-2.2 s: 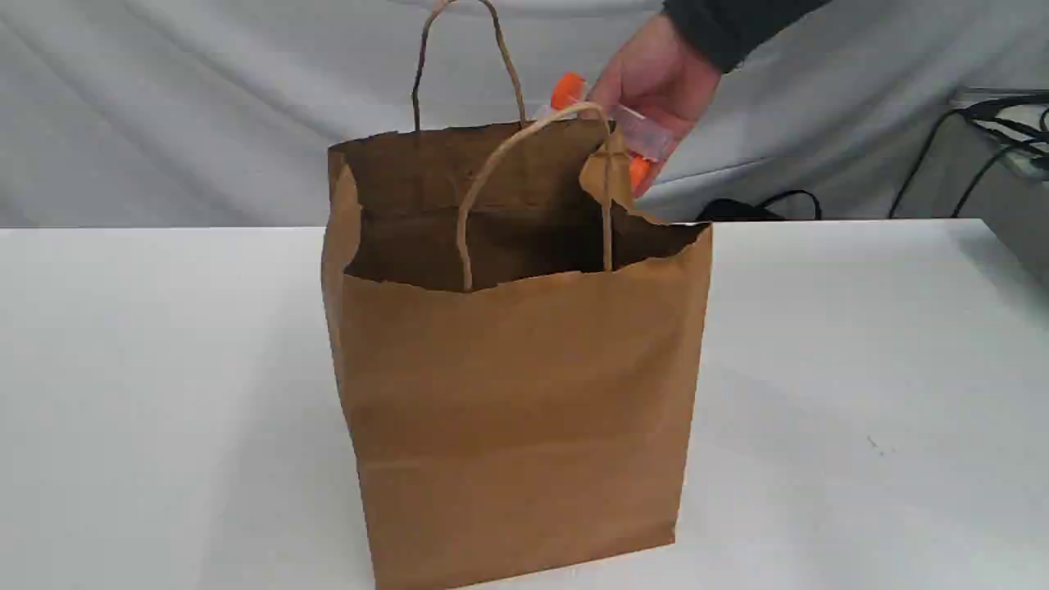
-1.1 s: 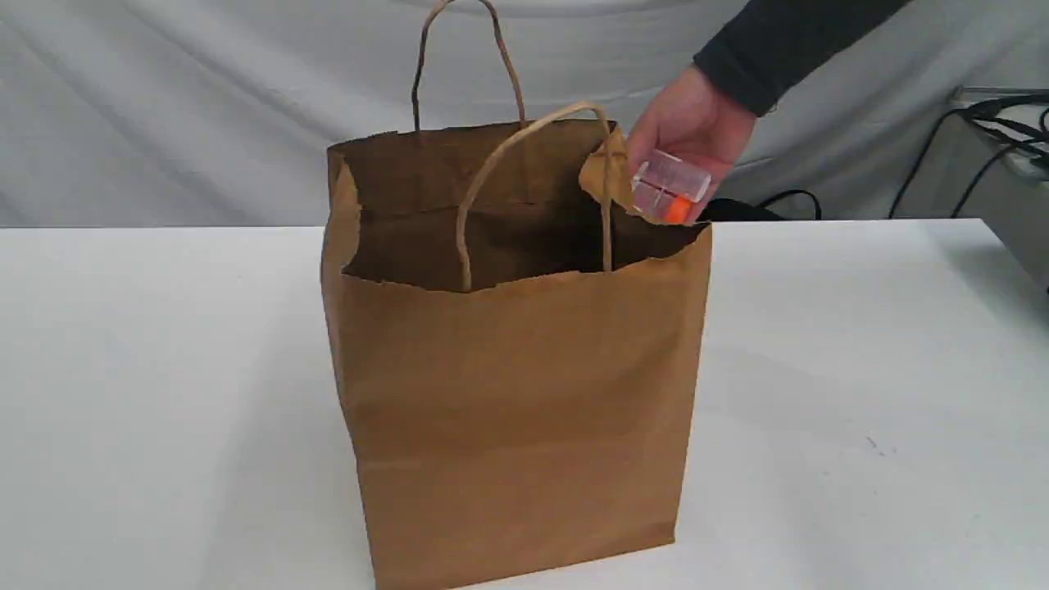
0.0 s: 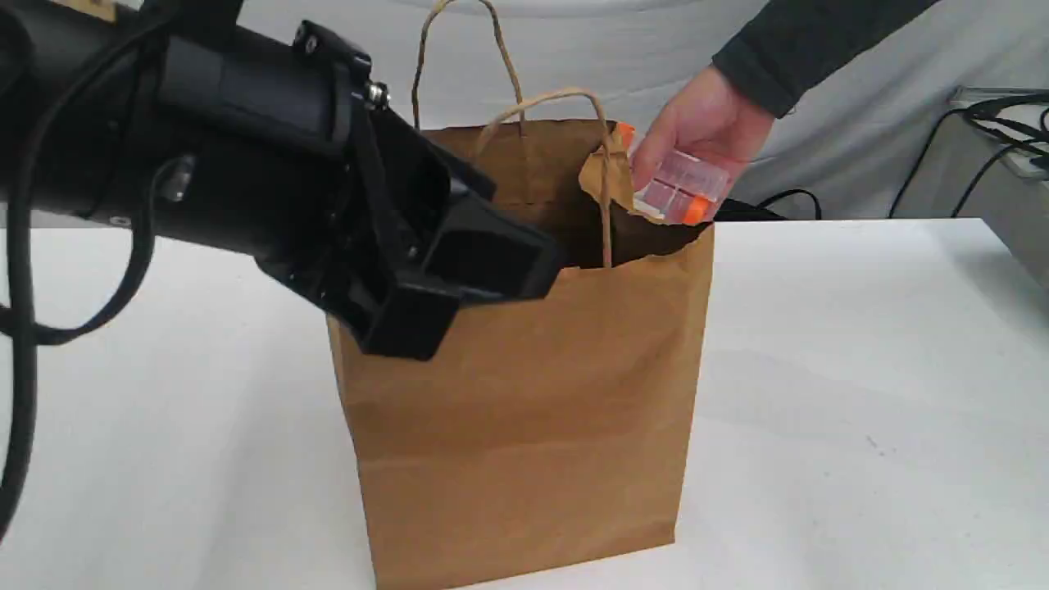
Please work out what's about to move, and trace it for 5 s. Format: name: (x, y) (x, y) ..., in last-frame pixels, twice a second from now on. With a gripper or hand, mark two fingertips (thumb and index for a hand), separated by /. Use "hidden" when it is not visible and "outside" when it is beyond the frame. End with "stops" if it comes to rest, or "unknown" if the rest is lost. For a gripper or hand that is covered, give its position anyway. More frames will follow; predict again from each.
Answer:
clear tube with orange cap: (672, 164) (665, 166) (661, 167) (661, 167) (663, 168) (664, 166) (656, 146) (655, 136) stops
clear tube with orange cap: (657, 193) (649, 193) (644, 193) (644, 193) (647, 194) (647, 192) (639, 176) (639, 167) stops
human hand: (633, 184)/(651, 221) (627, 174)/(645, 218) (623, 169)/(641, 216) (623, 169)/(641, 216) (626, 171)/(644, 217) (627, 170)/(645, 216) (618, 156)/(639, 208) (619, 147)/(642, 201) stops
robot's left gripper: (497, 204)/(565, 277) (405, 219)/(465, 305) (452, 193)/(518, 263) (517, 194)/(517, 194) (528, 197)/(528, 197) (529, 195)/(529, 195) (529, 193)/(529, 193) (528, 176)/(528, 176) (528, 170)/(528, 170) (529, 179)/(529, 179) (529, 179)/(529, 179)
robot's right gripper: outside outside outside outside outside outside outside (733, 27)/(733, 27) (621, 31)/(623, 30) (583, 62)/(627, 29) (570, 137)/(612, 110)

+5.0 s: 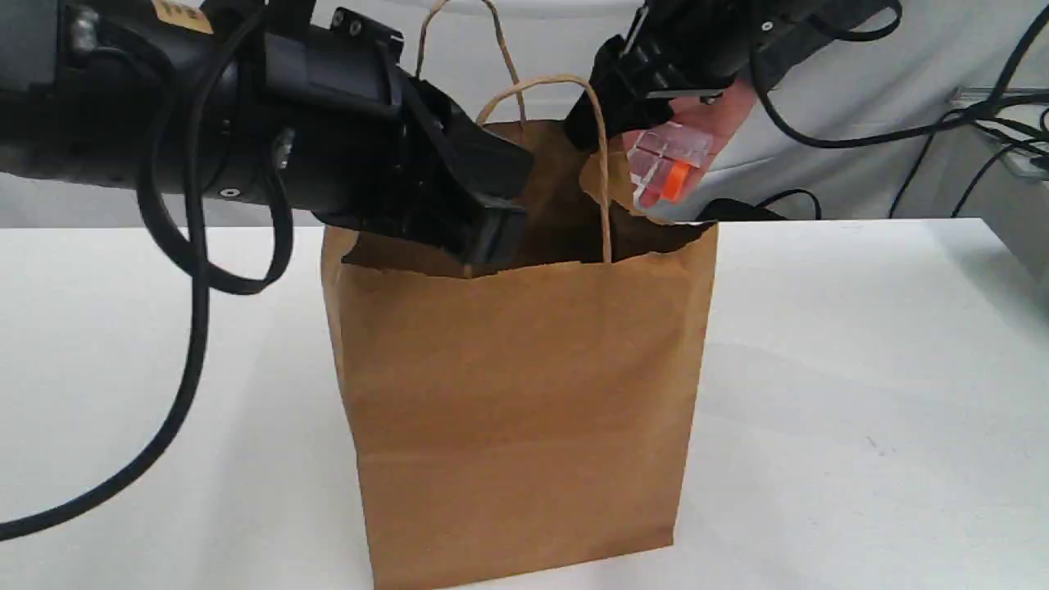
brown paper bag: (520, 349) (497, 344) (447, 332) (398, 320) (380, 320) (380, 320) (387, 323) (396, 333) (446, 320) (472, 295) (466, 302)
clear tube with orange cap: (654, 134) (641, 121) (599, 85) (557, 49) hidden (487, 48) hidden hidden hidden hidden hidden
clear tube with orange cap: (639, 166) (624, 152) (581, 115) (538, 79) hidden (464, 88) hidden hidden hidden hidden hidden
human hand: (620, 144)/(641, 202) (607, 136)/(628, 186) (570, 110)/(591, 146) (533, 85)/(554, 107) outside (506, 125)/(426, 79) outside outside outside outside outside
robot's left gripper: (529, 179)/(529, 179) (529, 178)/(529, 178) (533, 162)/(533, 162) outside outside outside outside (553, 3)/(553, 3) (544, 134)/(544, 134) (524, 263)/(524, 263) (508, 207)/(531, 220)
robot's right gripper: (570, 137)/(612, 110) (545, 166)/(579, 145) (527, 138)/(528, 138) (530, 159)/(530, 159) (523, 169)/(523, 170) (521, 169)/(521, 169) (521, 169)/(521, 170) (521, 169)/(521, 170) (530, 156)/(531, 156) (559, 120)/(560, 120) (558, 138)/(559, 138)

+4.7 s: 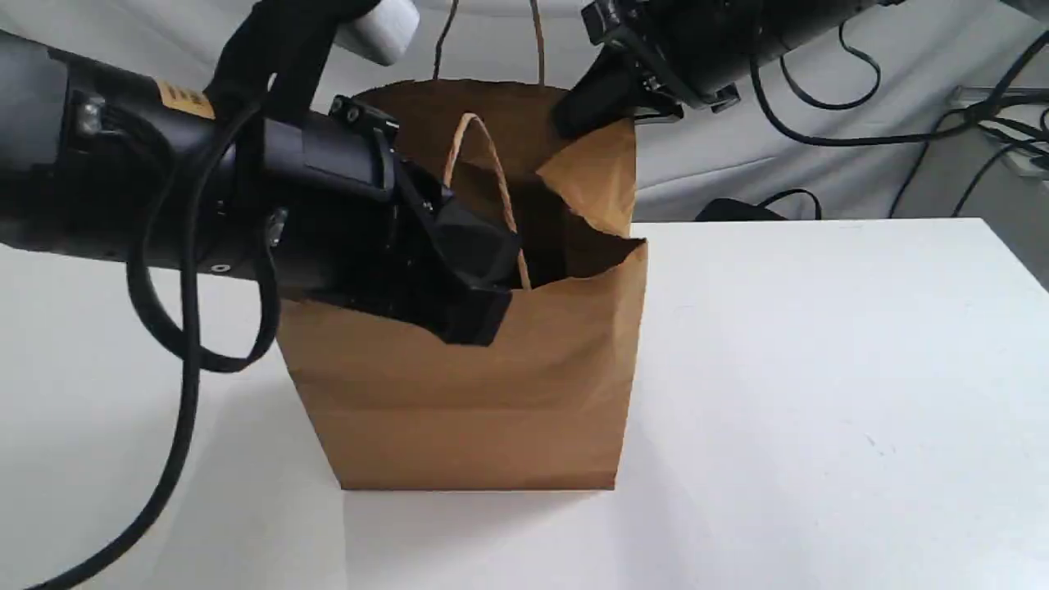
brown paper bag: (469, 287) (464, 311) (467, 315) (473, 318) (483, 320) stops
robot's left gripper: (518, 263)/(518, 263) (481, 156)/(552, 191) (465, 128)/(542, 168) (464, 126)/(541, 167) (461, 165)/(532, 216) (448, 191)/(516, 248) (331, 107)/(403, 177) (122, 190)/(126, 193) outside outside outside
robot's right gripper: (555, 129)/(556, 129) (559, 140)/(559, 140) (560, 141)/(560, 141) (560, 145)/(572, 148) (544, 142)/(590, 154) (581, 134)/(628, 142) (606, 66)/(655, 75) outside outside (761, 113)/(761, 113) (755, 118)/(755, 118)

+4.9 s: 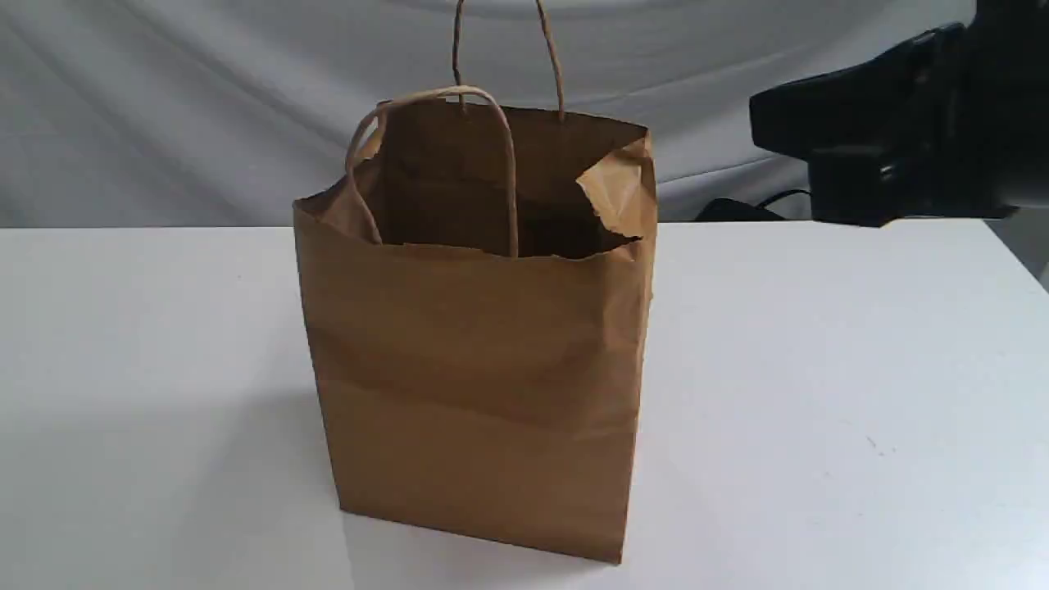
robot's right gripper: (755, 118)/(755, 118) (762, 119)/(762, 119) outside outside outside outside outside stops

